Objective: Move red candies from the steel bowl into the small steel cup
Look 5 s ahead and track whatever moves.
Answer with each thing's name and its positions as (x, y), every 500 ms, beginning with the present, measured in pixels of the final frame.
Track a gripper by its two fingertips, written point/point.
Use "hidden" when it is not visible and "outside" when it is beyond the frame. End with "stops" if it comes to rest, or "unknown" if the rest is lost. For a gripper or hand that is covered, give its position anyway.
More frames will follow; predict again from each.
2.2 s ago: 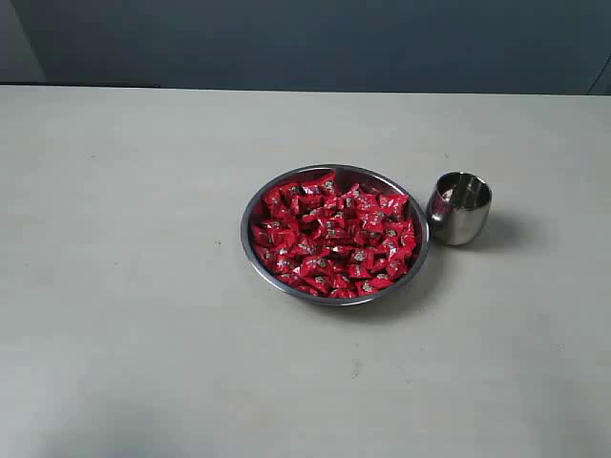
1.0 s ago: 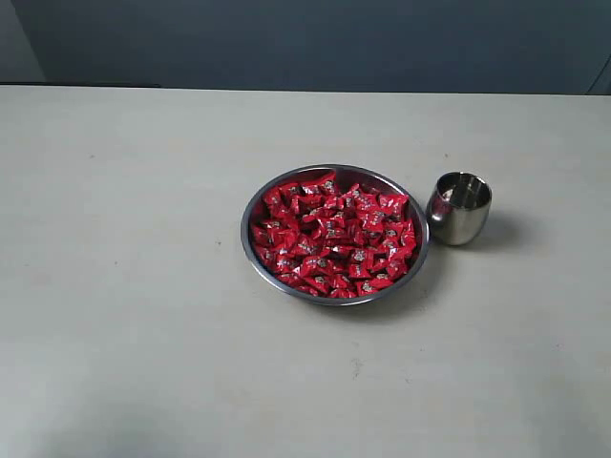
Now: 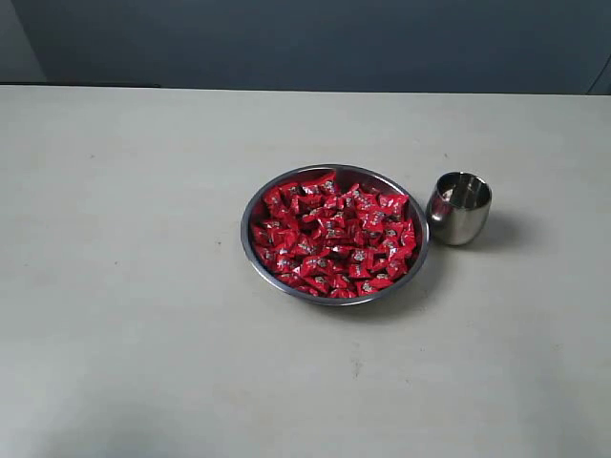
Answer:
red wrapped candy: (331, 231) (331, 231) (331, 231) (331, 231) (331, 231) (331, 231) (331, 229) (330, 221) (331, 203) (402, 178) (468, 171)
robot's right gripper: outside outside outside outside (437, 182)/(463, 182) (315, 227)/(341, 217) (314, 228)/(339, 218) (330, 238)/(330, 238) (330, 202)/(330, 202) (419, 156)/(419, 156) (479, 167)/(479, 167)

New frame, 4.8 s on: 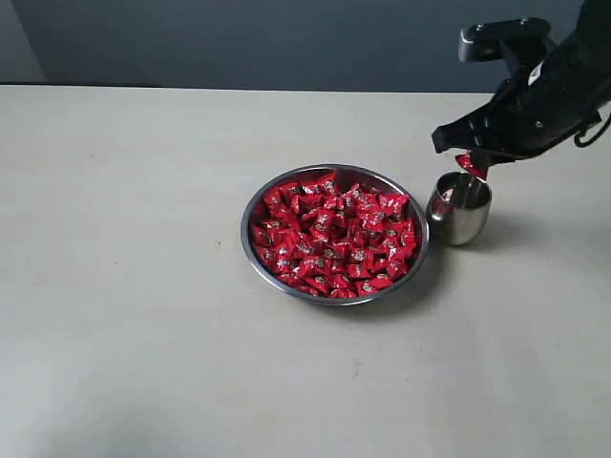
red wrapped candy: (472, 166) (462, 177) hidden hidden hidden hidden hidden hidden hidden hidden hidden
red wrapped candy: (322, 223) (322, 223) (322, 223) hidden hidden hidden hidden (345, 189) (435, 186) (462, 183) hidden
robot's right gripper: (474, 161)/(474, 161) (468, 174)/(468, 174) (457, 178)/(474, 177) (433, 167)/(463, 163) (303, 210)/(334, 202) (305, 232)/(332, 224) (320, 226)/(321, 226) (338, 180)/(339, 180) (460, 170)/(460, 170) (463, 171)/(464, 171) (453, 178)/(472, 176)

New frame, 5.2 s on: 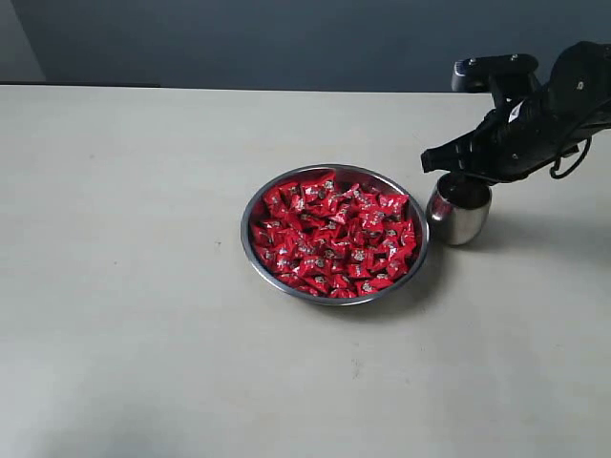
red wrapped candy: (311, 219) (311, 219) (311, 219) (311, 219) (311, 219) (311, 219) hidden hidden (350, 158) (417, 168) hidden
robot's right gripper: (452, 178)/(474, 176) (385, 161)/(407, 156) (304, 181)/(329, 175) (282, 195)/(317, 187) (306, 202)/(307, 202) (310, 176)/(310, 176) (296, 205)/(327, 196) (299, 206)/(309, 202) (339, 155)/(351, 150) (460, 161)/(473, 159) (456, 181)/(469, 180)

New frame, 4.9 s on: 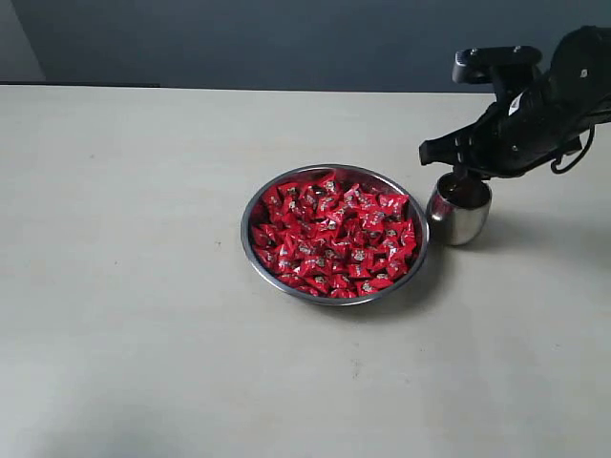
red wrapped candy: (464, 177) hidden (465, 203) stops
red wrapped candy: (305, 247) (305, 247) (305, 247) (305, 247) hidden hidden (297, 248) (297, 248) (297, 248) hidden (355, 168)
robot's right gripper: (458, 175)/(470, 174) (456, 181)/(468, 180) (444, 184)/(484, 179) (415, 169)/(436, 165) (286, 241)/(322, 222) (278, 262)/(311, 242) (301, 252)/(301, 252) (293, 199)/(293, 199) (273, 250)/(307, 231) (289, 228)/(289, 228) (344, 158)/(344, 157)

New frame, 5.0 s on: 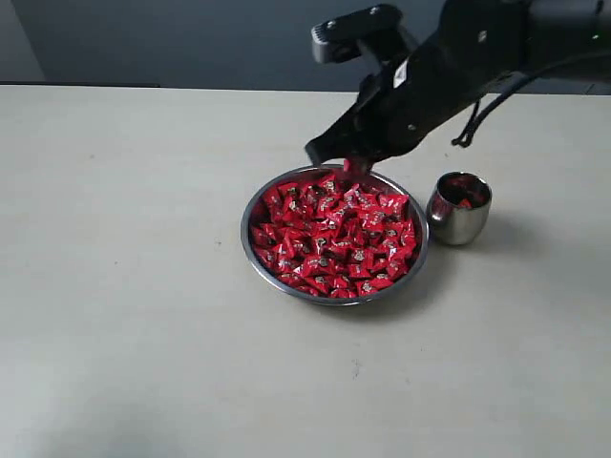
red wrapped candy: (355, 168) (456, 193) (464, 197) (464, 198) (464, 198) (464, 198) (464, 198) hidden (464, 198) stops
robot's right gripper: (344, 158)/(344, 157) (460, 166)/(464, 166) (460, 149)/(484, 146) (531, 146)/(531, 146) (545, 146)/(545, 146) (545, 145)/(545, 145) (509, 166)/(509, 166) (422, 191)/(444, 180) (361, 207)/(383, 195) (355, 224)/(376, 211) (370, 221)/(373, 219)

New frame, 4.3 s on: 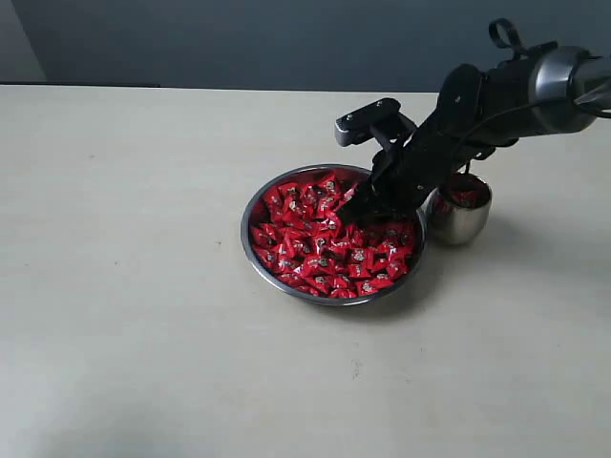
red wrapped candy: hidden hidden hidden (408, 173) (430, 181) (453, 190) stops
robot's right gripper: (354, 223)/(375, 211) (363, 229)/(381, 217) (371, 198)/(372, 198) (422, 150)/(423, 149) (457, 174)/(458, 173) (437, 171)/(478, 156) (408, 164)/(425, 155) (359, 198)/(384, 179) (348, 227)/(373, 211) (352, 229)/(354, 227) (354, 200)/(354, 199)

